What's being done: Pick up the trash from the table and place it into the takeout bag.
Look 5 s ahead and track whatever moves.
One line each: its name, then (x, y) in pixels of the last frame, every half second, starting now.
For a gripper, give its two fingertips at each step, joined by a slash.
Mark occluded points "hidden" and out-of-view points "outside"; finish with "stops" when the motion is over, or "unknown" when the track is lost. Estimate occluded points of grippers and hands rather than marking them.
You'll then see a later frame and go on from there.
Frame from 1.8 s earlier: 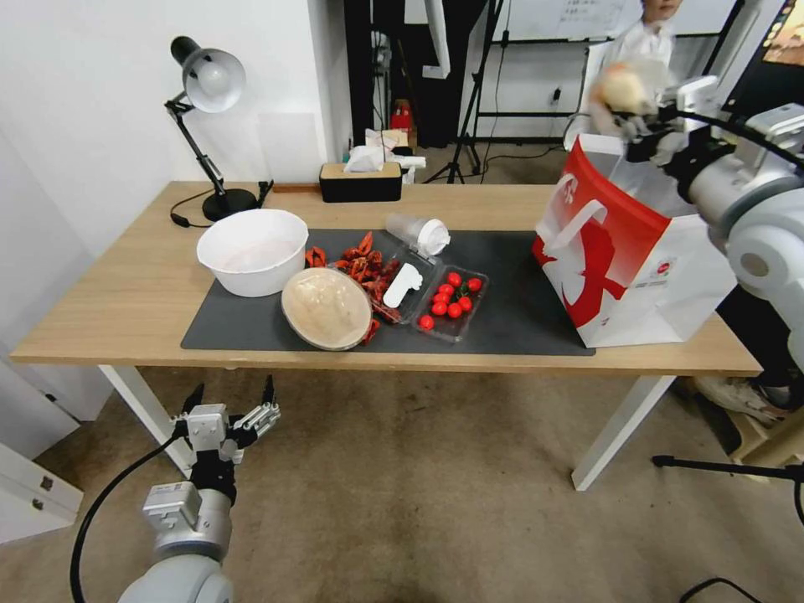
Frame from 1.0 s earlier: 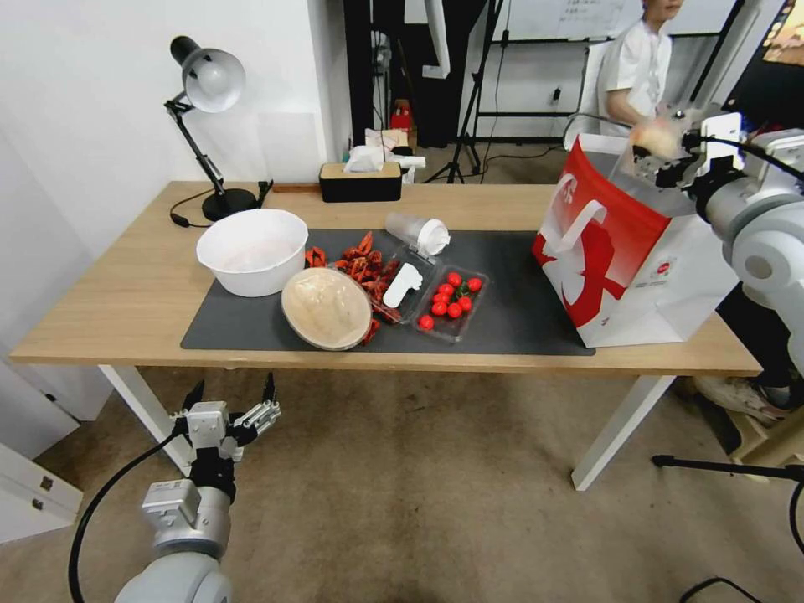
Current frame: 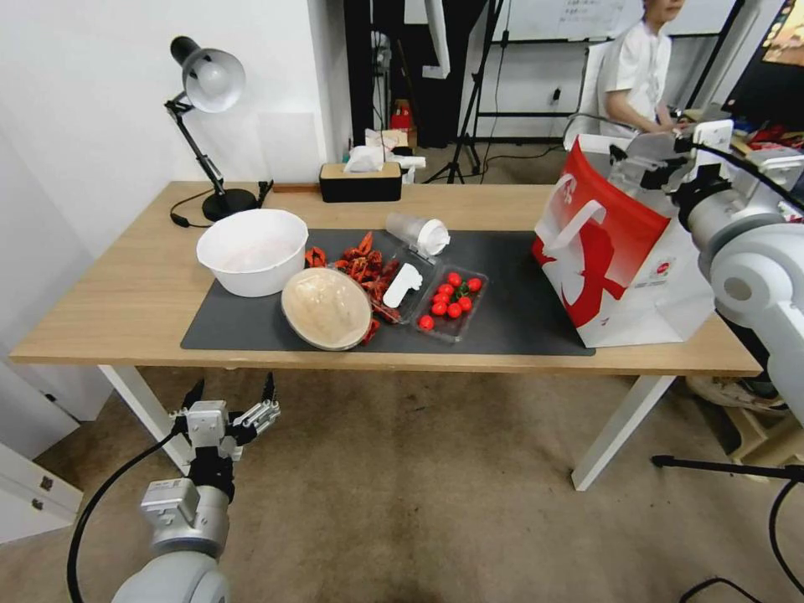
robot's right gripper: (688, 137)/(615, 144) (629, 146)/(564, 153) (600, 214)/(539, 221) (615, 282)/(553, 283) (603, 340)/(543, 338) (600, 349)/(540, 347) (599, 346)/(540, 345) (573, 306)/(516, 313) (538, 273)/(484, 287) (510, 241)/(461, 257) (488, 201)/(442, 217)

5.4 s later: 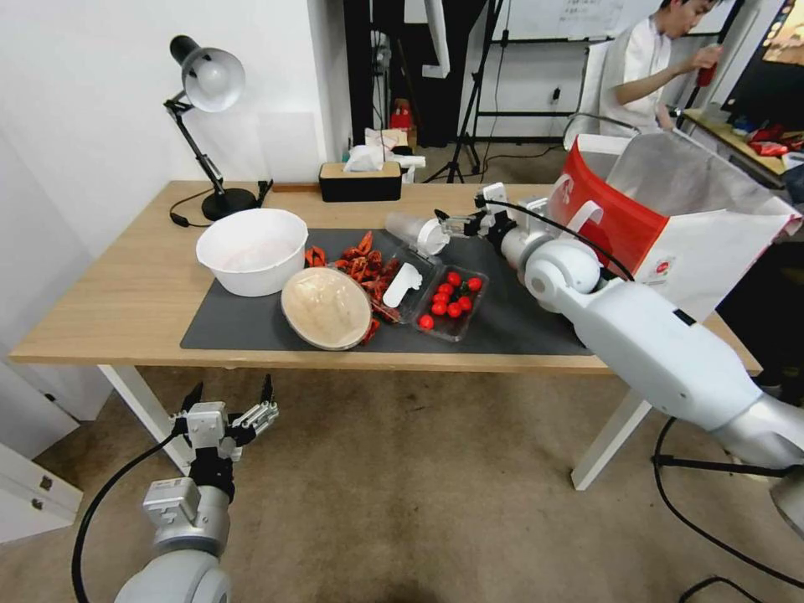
clear plastic cup with white lid: (418, 232) (418, 232) (418, 232) (418, 232) (418, 232) (419, 231) (421, 230) (418, 219) (414, 206) (410, 192) (499, 119)
robot's right gripper: (477, 196)/(434, 210) (452, 184)/(412, 199) (445, 196)/(407, 210) (435, 207)/(399, 222) (434, 212)/(399, 228) (441, 217)/(406, 234) (445, 224)/(412, 239) (441, 225)/(414, 238) (451, 202)/(422, 215) (438, 192)/(407, 209) (536, 122)/(490, 131)

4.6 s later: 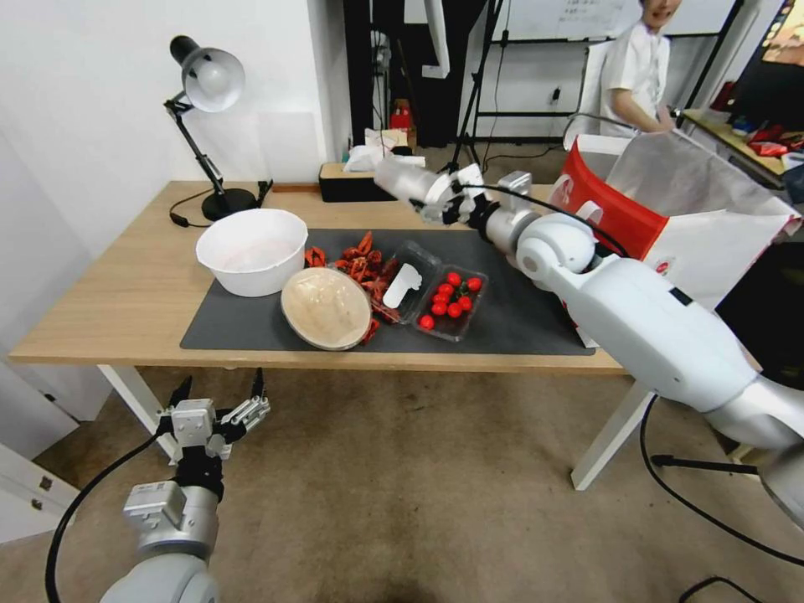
clear plastic cup with white lid: (413, 185) (520, 103) (634, 103) (649, 130) hidden hidden hidden hidden hidden hidden hidden
robot's left gripper: (192, 378)/(259, 370) (193, 380)/(261, 372) (201, 383)/(268, 376) (206, 382)/(273, 376) (203, 380)/(269, 374) (202, 380)/(268, 373) (196, 382)/(263, 373) (197, 379)/(264, 371) (204, 373)/(269, 366) (233, 364)/(287, 349) (263, 357)/(295, 326)
robot's right gripper: (446, 180)/(413, 196) (578, 111)/(528, 119) (685, 125)/(624, 128) (707, 144)/(637, 145) (715, 149)/(636, 147) (663, 137)/(589, 144) (635, 202)/(569, 212) (633, 298)/(569, 304) (609, 366)/(552, 368) (617, 368)/(560, 368) (609, 364)/(553, 367)

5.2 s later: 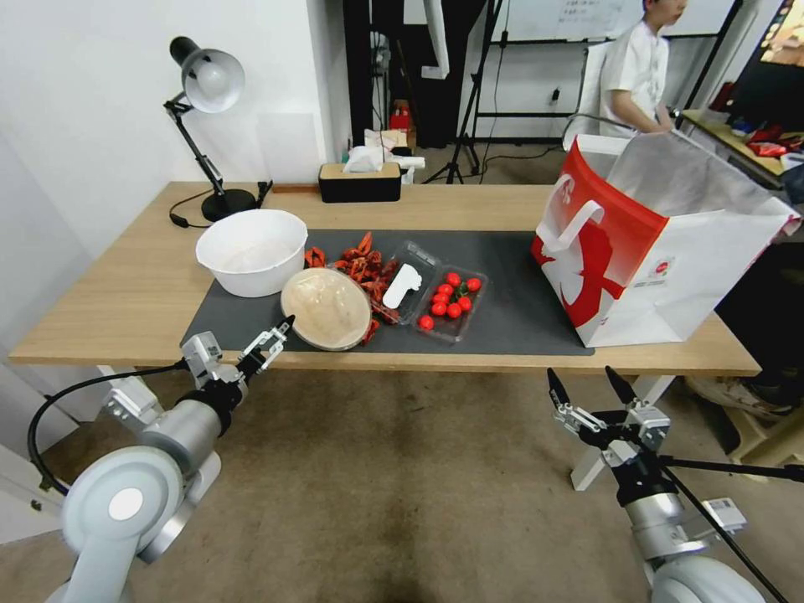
round beige plastic lid: (327, 308) (327, 308) (327, 308) (327, 308) (338, 288) (349, 267) (375, 238) (460, 173) (577, 121) (614, 103) hidden
robot's left gripper: (261, 350)/(293, 318) (269, 343)/(301, 312) (284, 345)/(315, 314) (297, 336)/(315, 318) (302, 326)/(303, 325) (305, 296)/(305, 296) (351, 231)/(351, 231) (434, 167)/(434, 167) (547, 119)/(548, 119) (584, 102)/(584, 102) (605, 92)/(605, 92)
robot's right gripper: (606, 369)/(550, 372) (601, 375)/(546, 378) (604, 379)/(549, 382) (604, 383)/(549, 384) (598, 394)/(543, 394) (599, 392)/(544, 391) (601, 400)/(545, 398) (610, 401)/(552, 399) (616, 406)/(557, 403) (632, 413)/(570, 407) (634, 411)/(572, 405)

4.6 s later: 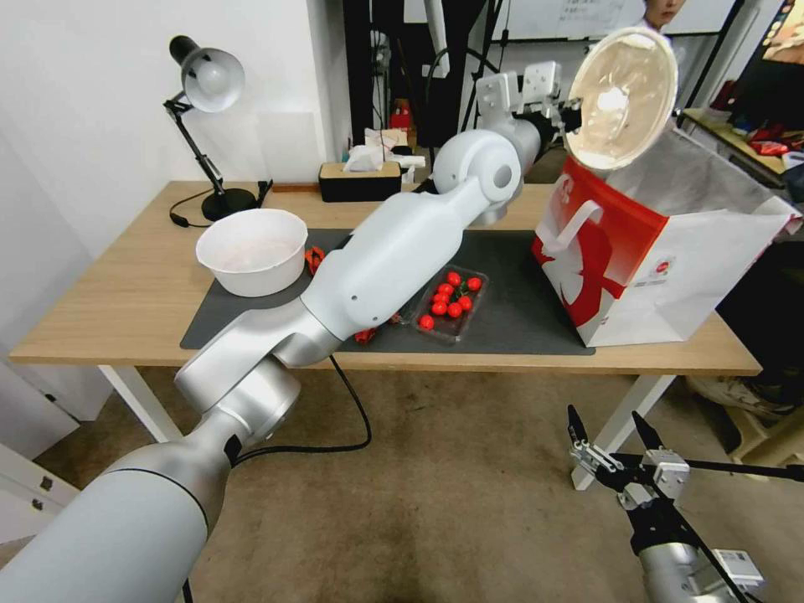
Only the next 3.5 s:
robot's left gripper: (582, 95)/(583, 95) (607, 102)/(608, 102) (614, 131)/(621, 132) (568, 146)/(617, 157) (445, 196)/(499, 207) (349, 255)/(401, 266) (272, 331)/(328, 340) (253, 372)/(312, 377)
robot's right gripper: (633, 413)/(571, 408) (634, 412)/(572, 406) (638, 414)/(576, 408) (638, 412)/(575, 406) (634, 404)/(572, 399) (618, 403)/(557, 399) (616, 394)/(556, 393) (613, 394)/(555, 394)

